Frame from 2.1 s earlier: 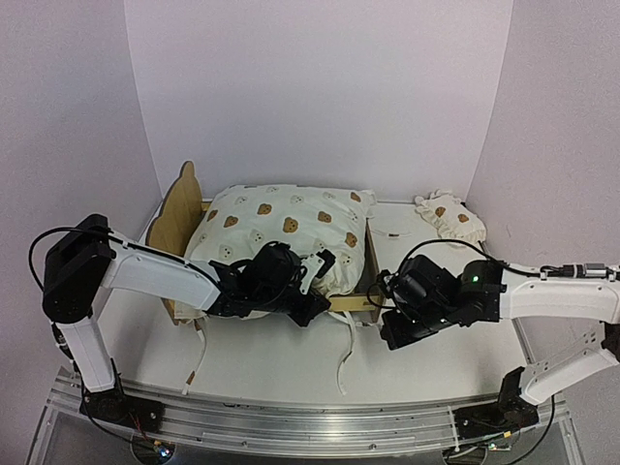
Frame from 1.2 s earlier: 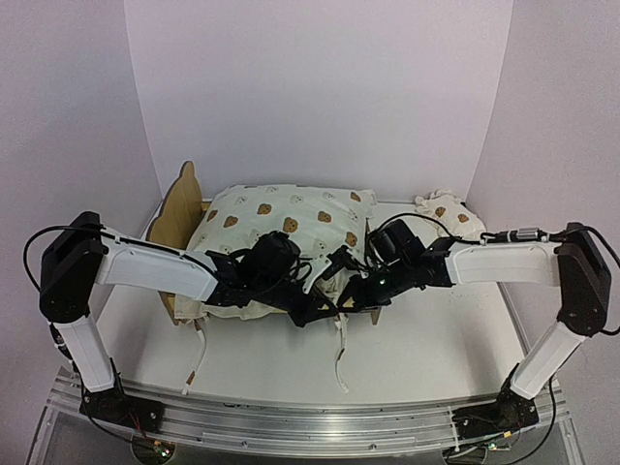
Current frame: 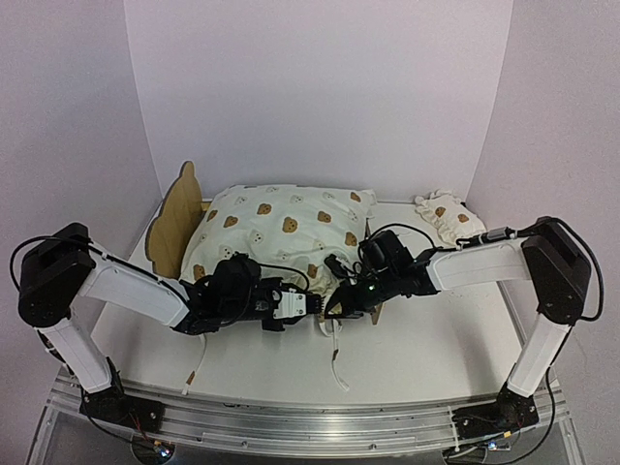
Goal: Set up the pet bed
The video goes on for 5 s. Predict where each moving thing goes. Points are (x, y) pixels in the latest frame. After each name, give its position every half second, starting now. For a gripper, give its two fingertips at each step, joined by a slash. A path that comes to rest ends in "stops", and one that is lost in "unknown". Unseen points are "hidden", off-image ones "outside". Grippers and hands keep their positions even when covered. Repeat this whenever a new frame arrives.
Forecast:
robot's left gripper: (309, 294)/(310, 310) (317, 308)/(316, 319) (320, 313)/(320, 314) (320, 307)/(320, 308) (319, 307)/(319, 307) (317, 312)/(317, 312) (299, 360)/(299, 361) (291, 370)/(291, 370) (288, 362)/(277, 382) (259, 294)/(260, 323) (225, 287)/(230, 315)
robot's right gripper: (321, 316)/(321, 316) (320, 318)/(320, 318) (320, 316)/(320, 316) (340, 334)/(354, 330) (319, 375)/(341, 360) (383, 326)/(383, 326) (421, 278)/(421, 278) (423, 279)/(423, 279) (406, 352)/(423, 350) (356, 269)/(370, 270) (322, 291)/(342, 287)

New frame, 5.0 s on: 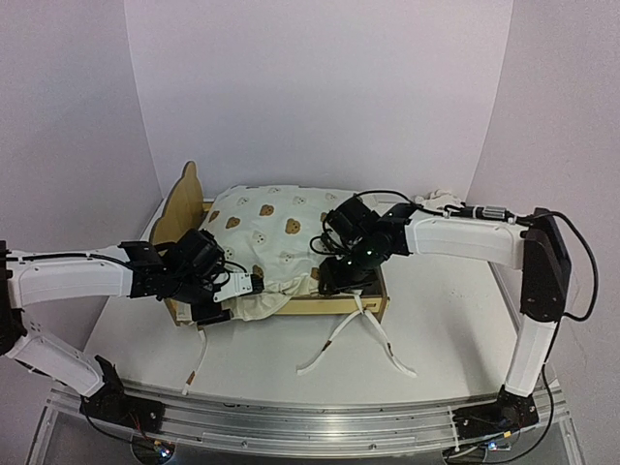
large bear-print cushion with ties: (280, 247) (282, 246) (288, 245) (293, 247) (293, 248) (293, 246) (294, 245) (292, 247) (289, 255) stops
robot's left gripper: (225, 287)/(230, 316) (225, 296)/(226, 304) (221, 286)/(221, 286) (221, 285)/(221, 286) (222, 271)/(222, 271) (218, 256)/(218, 256) (214, 247)/(214, 247) (211, 253)/(212, 258) (210, 212)/(223, 243) (139, 153)/(167, 167) (136, 228)/(157, 234)
robot's right gripper: (321, 291)/(341, 288) (335, 286)/(335, 286) (360, 272)/(360, 272) (385, 278)/(393, 279) (341, 284)/(360, 275) (315, 300)/(325, 287) (327, 271)/(327, 271) (329, 289)/(339, 284) (371, 244)/(394, 245) (373, 255)/(395, 257) (392, 237)/(414, 242)

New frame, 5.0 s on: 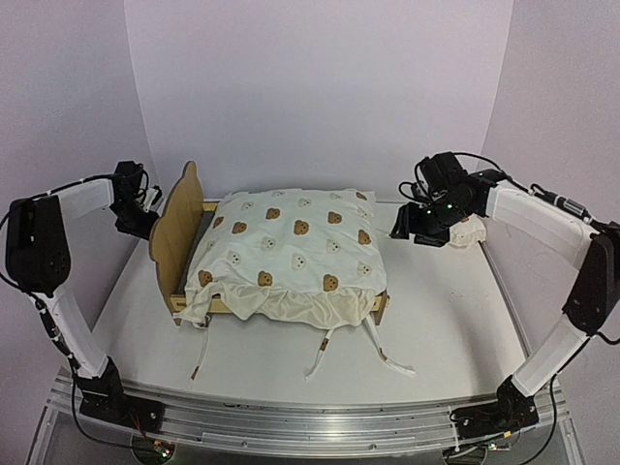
wooden pet bed frame: (267, 256) (300, 256) (325, 256) (337, 256) stops
large bear-print cushion with ties: (289, 255) (319, 255) (342, 254) (354, 254) stops
robot's left gripper: (138, 230)/(159, 237) (185, 231)/(205, 238) (219, 222)/(239, 230) (173, 247)/(191, 259) (187, 310)/(196, 335) (208, 336)/(210, 368) (211, 340)/(213, 367) (229, 295)/(229, 324) (281, 281)/(285, 313) (285, 286)/(290, 316) (280, 296)/(284, 313)
robot's right gripper: (393, 235)/(414, 241) (391, 235)/(410, 239) (295, 302)/(313, 292) (267, 334)/(286, 321) (280, 328)/(283, 326) (272, 287)/(272, 287) (280, 282)/(281, 281) (277, 299)/(292, 293) (319, 303)/(337, 297) (328, 315)/(347, 308) (324, 324)/(340, 317)

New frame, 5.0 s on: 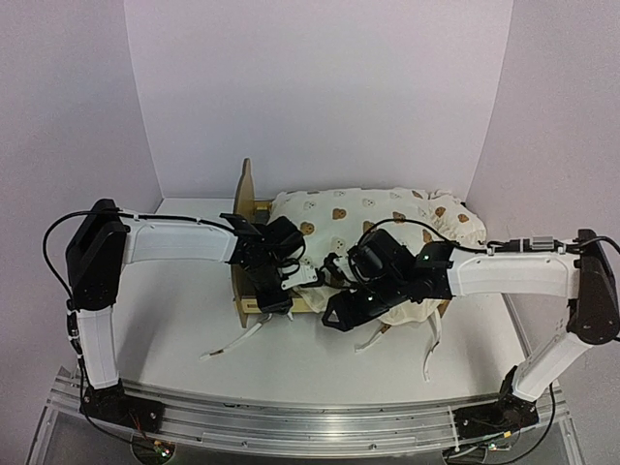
wooden pet bed frame: (335, 254) (332, 251) (332, 244) (327, 240) (326, 240) (324, 242) stops
large bear-print cushion with ties: (353, 252) (350, 248) (353, 242) (348, 237) (346, 236) (343, 239) stops
robot's left gripper: (279, 295)/(284, 313) (287, 310)/(288, 313) (291, 299)/(292, 303) (288, 296)/(289, 299) (288, 292)/(289, 295) (284, 300)/(285, 303) (285, 274)/(288, 297) (281, 279)/(281, 300) (256, 307)/(249, 337) (269, 323)/(264, 348) (267, 332)/(265, 341)
robot's right gripper: (324, 323)/(341, 316) (317, 349)/(330, 338) (291, 322)/(306, 309) (290, 309)/(294, 306) (301, 312)/(301, 312) (303, 323)/(303, 323) (310, 341)/(310, 341) (326, 388)/(326, 388) (277, 363)/(277, 363) (267, 348)/(267, 348) (266, 334)/(266, 334)

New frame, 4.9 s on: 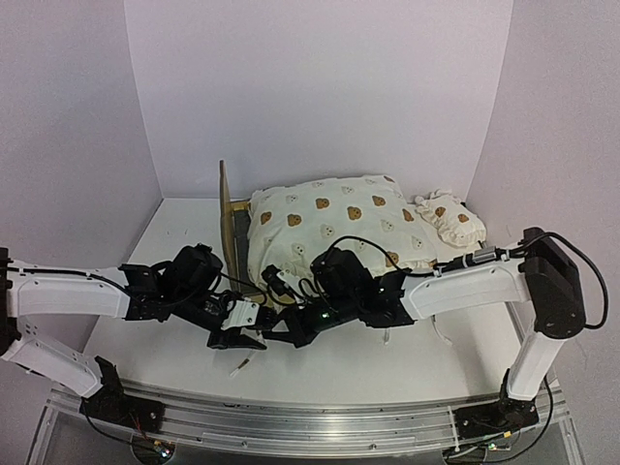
wooden pet bed frame: (322, 243) (322, 243) (321, 243) (317, 242) (312, 240) (304, 236) (302, 235) (299, 234) (296, 233) stops
large bear-print cushion with ties: (339, 240) (339, 240) (339, 240) (335, 239) (331, 238) (321, 235) (318, 235) (314, 234) (311, 233) stops
robot's left gripper: (269, 330)/(265, 347) (264, 334)/(264, 336) (255, 314)/(255, 315) (254, 312)/(254, 312) (253, 310)/(253, 310) (239, 316)/(240, 316) (232, 312)/(232, 312) (226, 312)/(226, 312) (221, 310)/(221, 310) (217, 303)/(217, 303) (233, 299)/(233, 299)
robot's right gripper: (264, 335)/(264, 335) (273, 332)/(273, 332) (279, 314)/(290, 310) (274, 308)/(286, 305) (276, 302)/(276, 302) (271, 303)/(271, 303) (252, 296)/(261, 295) (246, 293)/(257, 293) (247, 290)/(248, 290) (237, 297)/(237, 297) (229, 306)/(229, 306)

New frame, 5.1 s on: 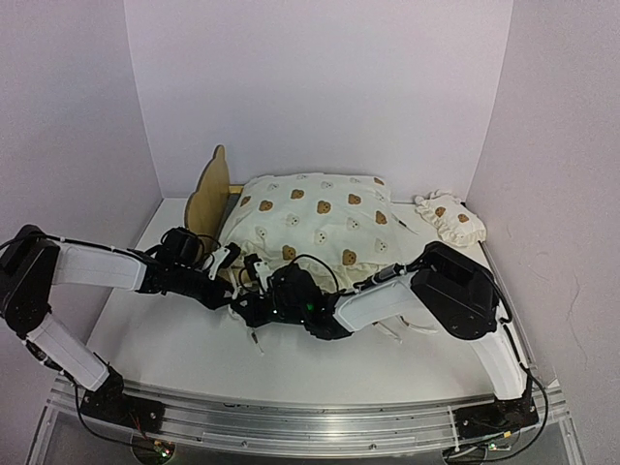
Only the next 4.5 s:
robot's left gripper: (238, 298)/(238, 298) (242, 303)/(242, 303) (244, 302)/(244, 302) (244, 302)/(244, 302) (232, 281)/(239, 300) (244, 269)/(248, 292) (251, 273)/(254, 280) (254, 275)/(254, 276) (254, 273)/(254, 273) (240, 261)/(240, 261)
robot's right gripper: (232, 306)/(234, 305) (254, 306)/(267, 300) (251, 300)/(260, 285) (257, 292)/(257, 292) (266, 291)/(266, 291) (259, 284)/(260, 284) (259, 280)/(259, 280) (262, 283)/(272, 279) (251, 326)/(270, 322) (265, 318)/(265, 318)

